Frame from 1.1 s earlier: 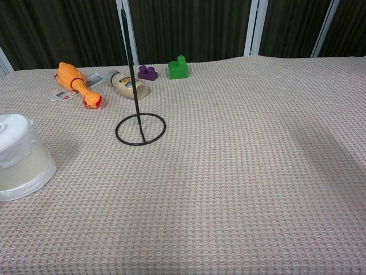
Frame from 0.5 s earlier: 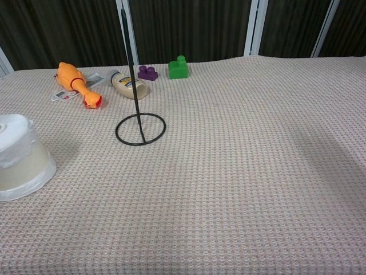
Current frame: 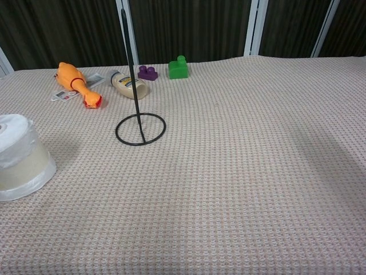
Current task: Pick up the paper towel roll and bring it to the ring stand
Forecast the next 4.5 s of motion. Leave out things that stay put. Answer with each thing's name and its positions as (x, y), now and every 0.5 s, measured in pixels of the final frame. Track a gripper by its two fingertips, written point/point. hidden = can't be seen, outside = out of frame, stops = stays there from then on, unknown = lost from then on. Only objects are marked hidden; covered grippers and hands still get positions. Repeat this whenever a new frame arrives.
white paper towel roll: (17, 157) (18, 156) (19, 141) (7, 82) hidden (94, 3) (110, 5) (116, 15) (120, 31) (133, 95)
robot gripper: outside (1, 166)/(3, 113) (0, 148)/(1, 101) outside outside outside outside outside outside (62, 24)/(41, 1)

